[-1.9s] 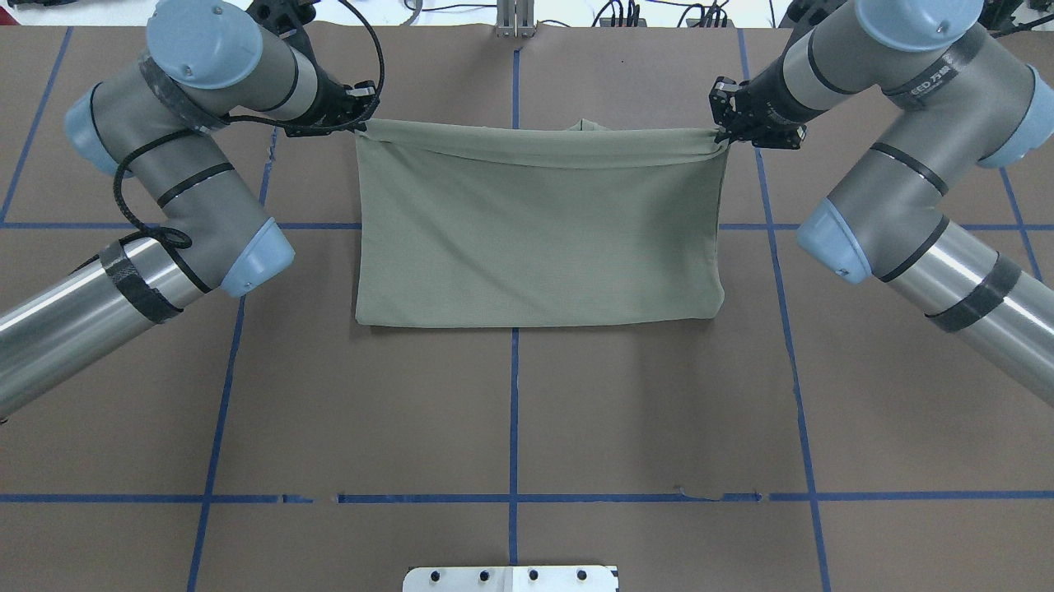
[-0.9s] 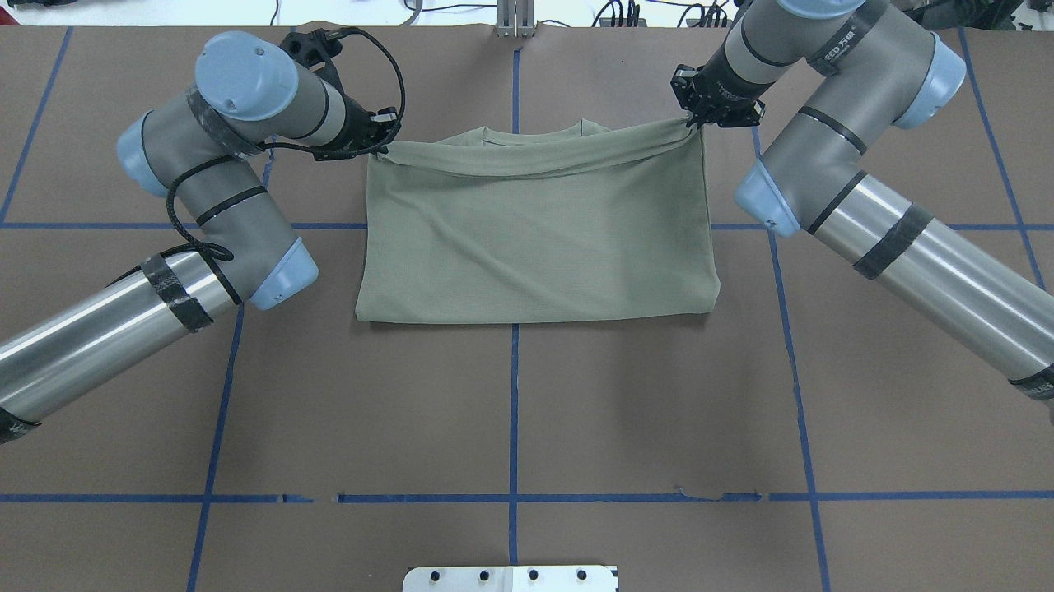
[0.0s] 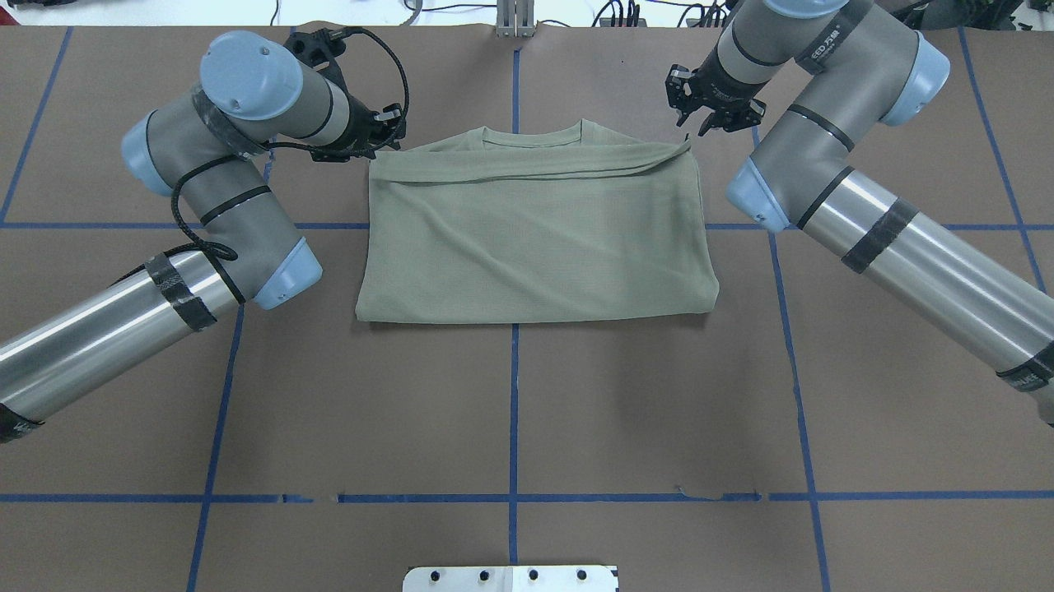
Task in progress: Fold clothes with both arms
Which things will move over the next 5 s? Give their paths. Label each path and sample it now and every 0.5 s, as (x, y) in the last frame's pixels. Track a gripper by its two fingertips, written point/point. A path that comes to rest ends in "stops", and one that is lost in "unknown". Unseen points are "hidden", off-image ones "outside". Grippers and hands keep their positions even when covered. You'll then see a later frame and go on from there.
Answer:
olive green shirt: (537, 229) (537, 229) (537, 229) (537, 229) (537, 229) (538, 229) (559, 257) (619, 339) (636, 370) stops
robot's left gripper: (375, 152)/(394, 144) (352, 148)/(405, 127) (357, 141)/(410, 119) (360, 140)/(413, 118) (360, 141)/(414, 118) (362, 140)/(415, 117) (365, 137)/(420, 114) (363, 139)/(417, 117) (366, 144)/(421, 122) (389, 234)/(443, 214) (405, 318)/(460, 293)
robot's right gripper: (682, 123)/(699, 130) (663, 136)/(717, 155) (668, 238)/(724, 257) (668, 278)/(725, 294) (672, 286)/(721, 299) (694, 298)/(698, 299) (732, 363)/(735, 364) (741, 483)/(744, 484) (721, 525)/(750, 531) (689, 456)/(756, 474) (673, 378)/(737, 401)

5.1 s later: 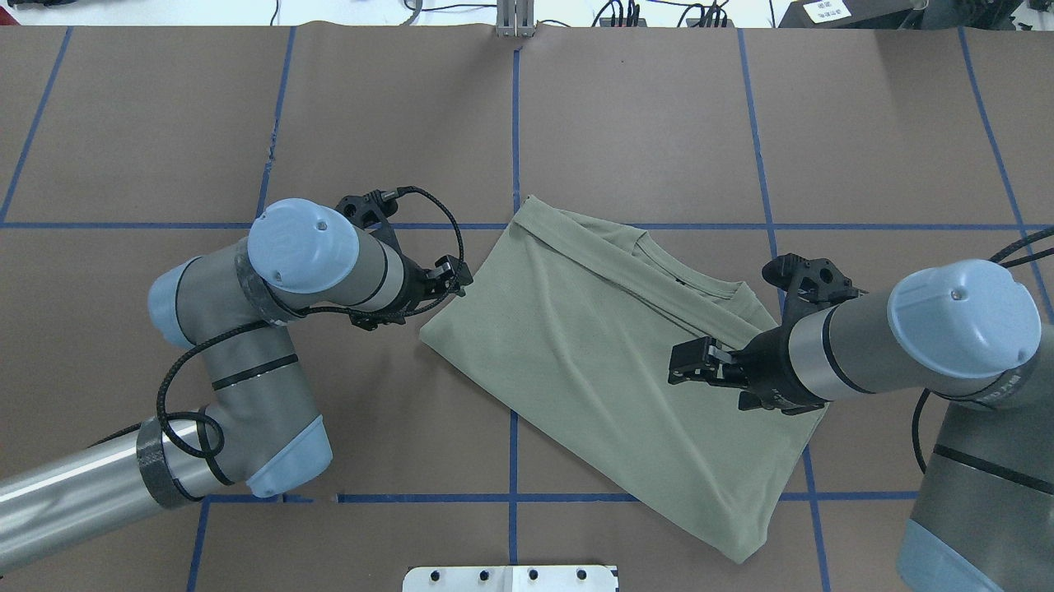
olive green shirt: (636, 370) (636, 370) (636, 370) (625, 363) (599, 350) (561, 311) (542, 283) (538, 266) stops
robot's left gripper: (409, 335)/(464, 309) (414, 345)/(466, 321) (427, 338)/(455, 325) (440, 323)/(443, 322) (402, 240)/(404, 238) (414, 172)/(417, 171) (439, 109)/(442, 108) (454, 92)/(470, 85) (434, 87)/(484, 74) (411, 109)/(467, 99) (356, 136)/(416, 131)
robot's right gripper: (669, 373)/(733, 396) (666, 370)/(729, 394) (668, 366)/(731, 390) (670, 360)/(733, 385) (670, 355)/(733, 380) (664, 349)/(727, 374) (664, 348)/(727, 373) (665, 346)/(727, 371) (666, 346)/(728, 371) (633, 343)/(696, 365) (603, 364)/(668, 369)

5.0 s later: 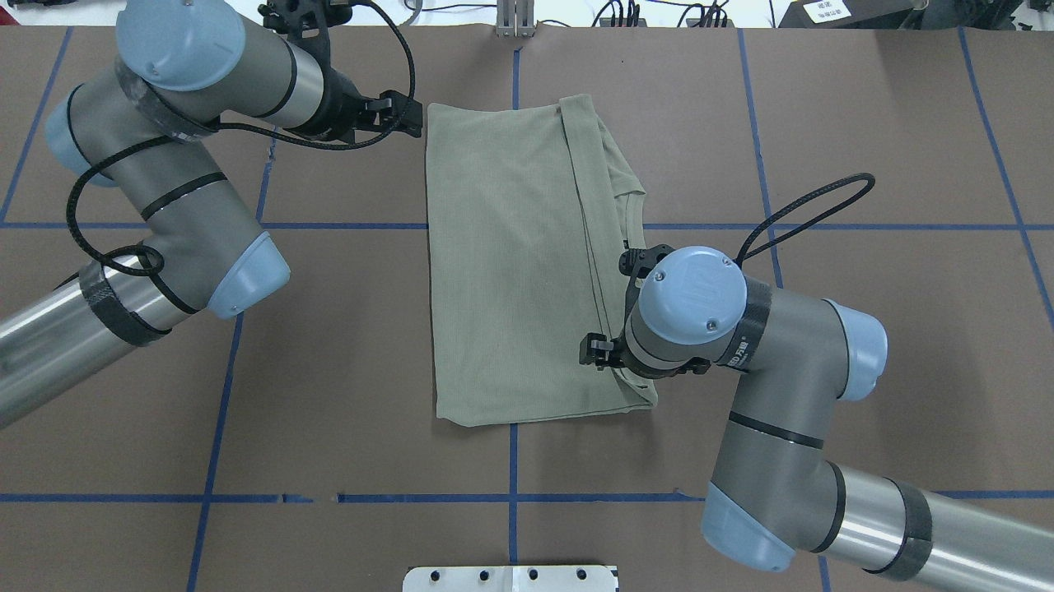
robot's right gripper: (603, 364)/(668, 369) (607, 388)/(669, 380) (614, 385)/(675, 375) (629, 377)/(690, 368) (672, 369)/(734, 359) (680, 354)/(744, 343) (608, 319)/(670, 307) (595, 305)/(647, 294) (597, 304)/(628, 297) (609, 304)/(615, 302) (613, 305)/(615, 304)

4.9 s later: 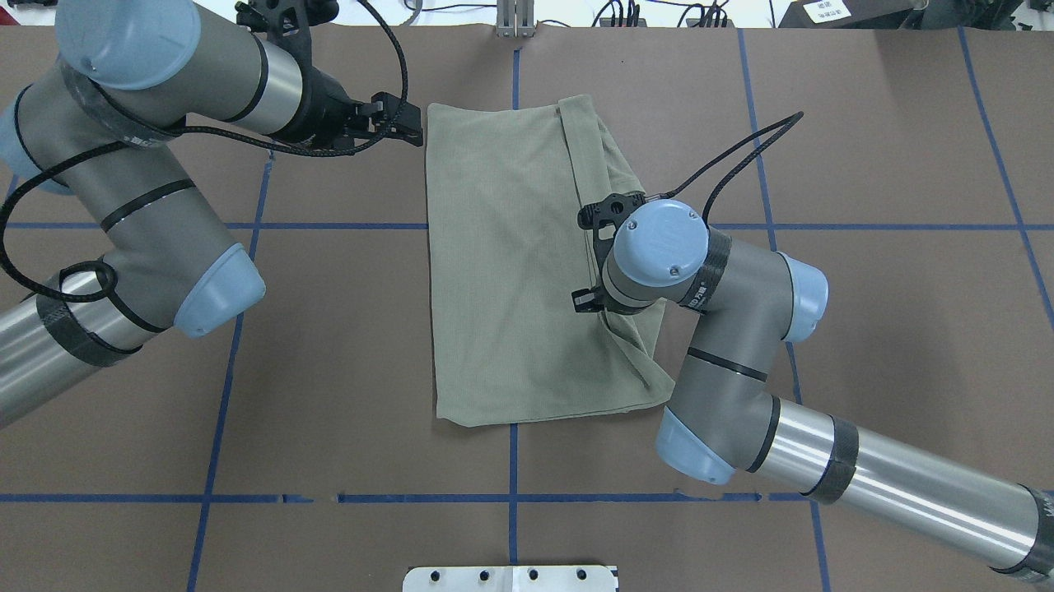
robot's left gripper: (356, 147)/(418, 139) (357, 146)/(420, 138) (359, 146)/(421, 138) (359, 144)/(422, 136) (354, 128)/(418, 119) (357, 123)/(421, 114) stops
robot's right gripper: (611, 304)/(612, 304) (632, 308)/(633, 308) (666, 299)/(668, 299) (633, 283)/(673, 275) (617, 290)/(676, 279) (631, 294)/(688, 282) (649, 277)/(706, 263) (658, 270)/(714, 257) (681, 272)/(737, 257) (682, 245)/(738, 231) (631, 217)/(687, 204)

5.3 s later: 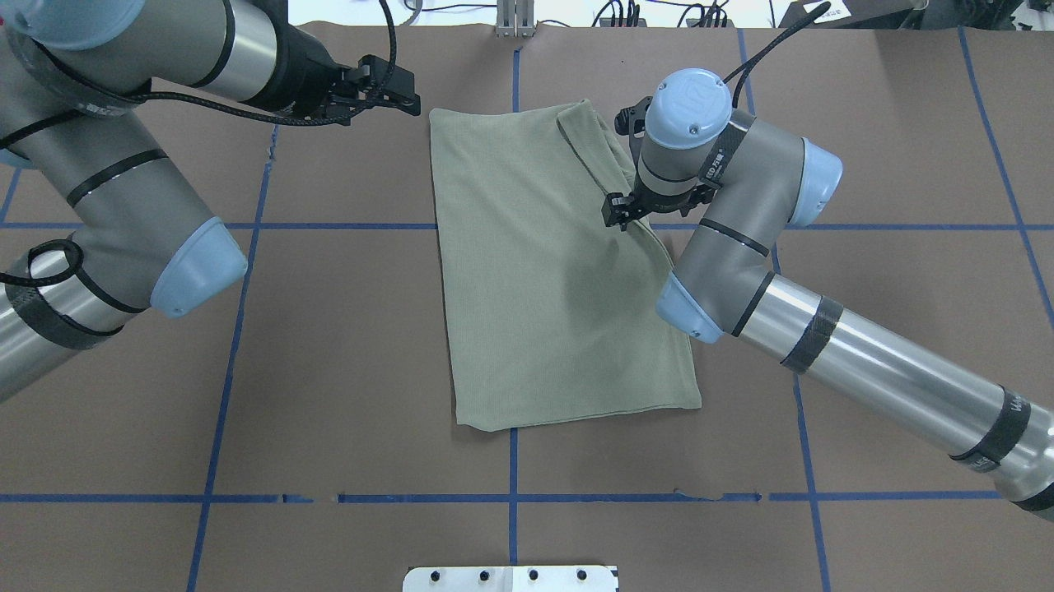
robot's right gripper: (625, 225)/(680, 212) (633, 233)/(687, 220) (653, 221)/(708, 208) (663, 204)/(718, 192) (619, 155)/(675, 144) (577, 123)/(631, 114) (554, 127)/(604, 116) (562, 138)/(595, 130) (580, 130)/(593, 126) (615, 113)/(625, 110) (644, 101)/(675, 90)

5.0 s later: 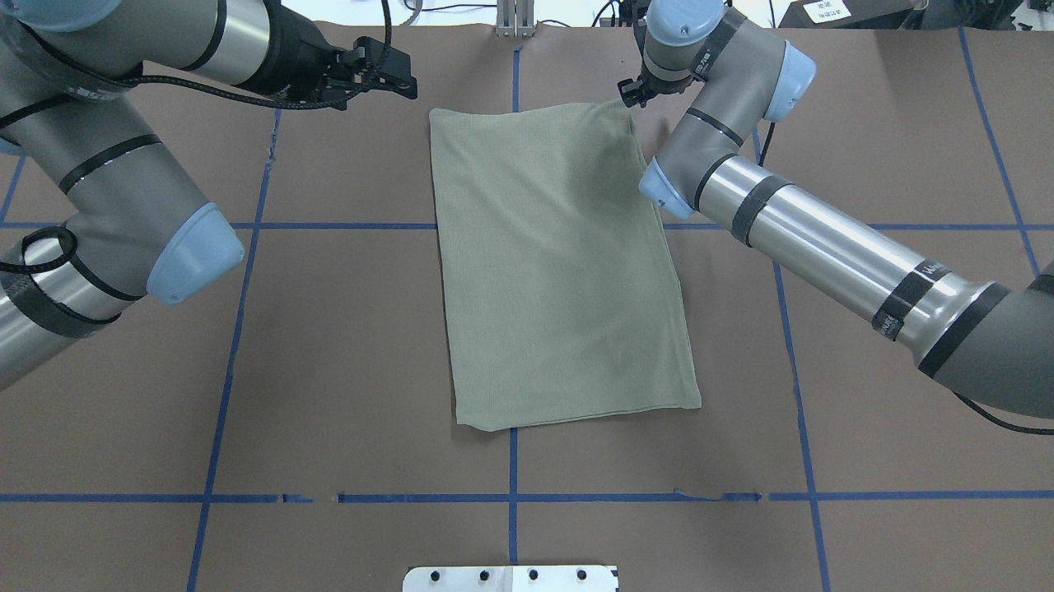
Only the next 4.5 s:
robot's left gripper: (348, 101)/(413, 91) (372, 131)/(435, 117) (414, 254)/(473, 232) (441, 339)/(493, 307) (447, 382)/(497, 350) (450, 407)/(499, 376) (451, 410)/(498, 380) (452, 412)/(498, 383) (455, 411)/(496, 385) (475, 403)/(484, 398)
robot's right gripper: (644, 101)/(675, 90) (627, 118)/(682, 101) (664, 169)/(728, 160) (689, 212)/(759, 215) (704, 236)/(774, 242) (704, 239)/(774, 245) stops

